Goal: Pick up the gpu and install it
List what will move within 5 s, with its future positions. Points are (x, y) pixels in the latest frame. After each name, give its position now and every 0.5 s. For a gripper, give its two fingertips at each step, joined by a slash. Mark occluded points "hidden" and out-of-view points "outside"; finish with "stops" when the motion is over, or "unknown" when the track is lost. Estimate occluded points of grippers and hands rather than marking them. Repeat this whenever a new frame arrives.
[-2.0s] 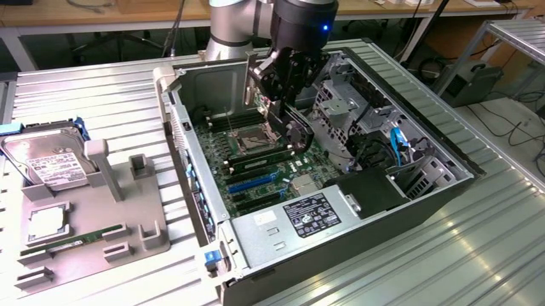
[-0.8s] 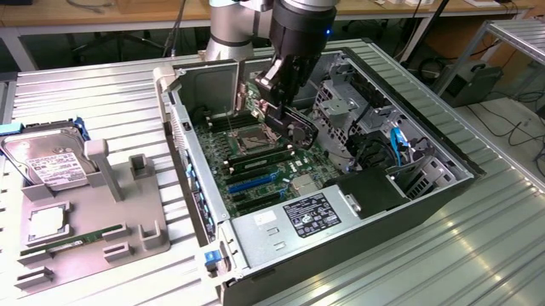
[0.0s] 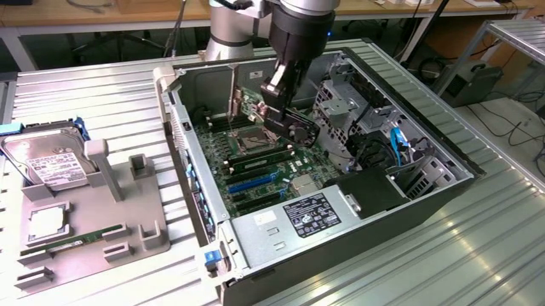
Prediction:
graphics card: (273, 116) (272, 117) (270, 118) (269, 119) (268, 121) (268, 123) (268, 128) (268, 132) (267, 135) (264, 142) (260, 151)
gripper: (281, 114)/(277, 120) (280, 115)/(277, 121) (279, 115)/(276, 121) (278, 115)/(276, 122) (276, 116)/(276, 123) (275, 117)/(276, 124) (275, 120)/(276, 127) (276, 126)/(278, 133) (275, 128)/(278, 136) (274, 131)/(277, 138) (269, 137)/(273, 144)

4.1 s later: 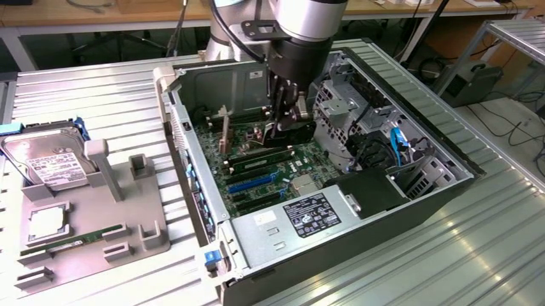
graphics card: (267, 136) (264, 144) (260, 152) (256, 160) (252, 168) (251, 171) (249, 173) stops
gripper: (275, 129)/(278, 136) (273, 132)/(277, 139) (268, 138)/(272, 145) (265, 148)/(269, 155) (257, 163)/(260, 171) (252, 169)/(256, 177) (251, 172)/(254, 179) (251, 172)/(254, 179) (249, 169)/(255, 182) (250, 165)/(256, 178) (251, 158)/(257, 171)

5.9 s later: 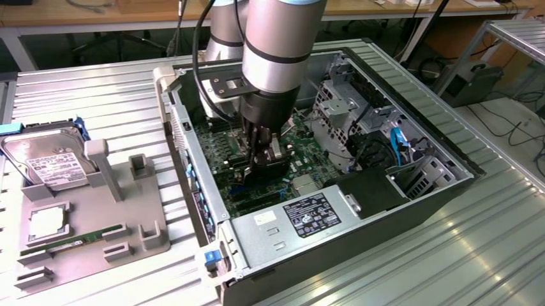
gripper: (252, 158)/(257, 169) (254, 163)/(254, 164) (254, 163)/(254, 164) (254, 164)/(254, 164) (254, 164)/(254, 164) (253, 161)/(253, 161) (251, 163)/(251, 163) (250, 166)/(250, 166) (250, 166)/(250, 166) (251, 156)/(251, 156) (251, 155)/(251, 156)

